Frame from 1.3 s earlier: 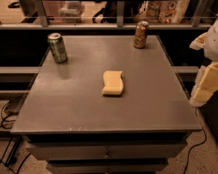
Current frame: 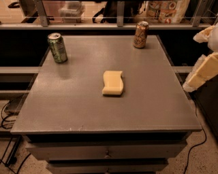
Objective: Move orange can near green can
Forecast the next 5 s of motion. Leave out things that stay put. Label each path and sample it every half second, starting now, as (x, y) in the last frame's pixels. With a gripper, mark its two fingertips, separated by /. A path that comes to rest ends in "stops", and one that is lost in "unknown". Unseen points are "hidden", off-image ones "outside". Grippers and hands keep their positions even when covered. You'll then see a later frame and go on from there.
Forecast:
robot gripper: (185, 88)/(194, 38) (181, 76)/(195, 32) (176, 64)/(196, 25) (169, 54)/(193, 22) (149, 48)/(174, 24) (136, 41)/(157, 24) (130, 39)/(149, 25) (128, 39)/(144, 26) (127, 38)/(139, 28) (128, 36)/(137, 29) (130, 33)/(136, 29)

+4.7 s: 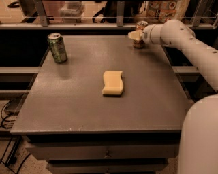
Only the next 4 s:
orange can: (140, 35) (134, 31) (123, 24) (119, 25) (101, 31) (81, 40) (73, 47) (71, 51) (74, 51)
robot gripper: (129, 35)/(137, 30) (126, 31)/(132, 27) (114, 25)/(120, 20) (111, 26)/(116, 20) (93, 33)/(98, 26) (73, 44)/(78, 35) (65, 51)/(70, 41) (62, 55)/(68, 44) (64, 56)/(71, 44)

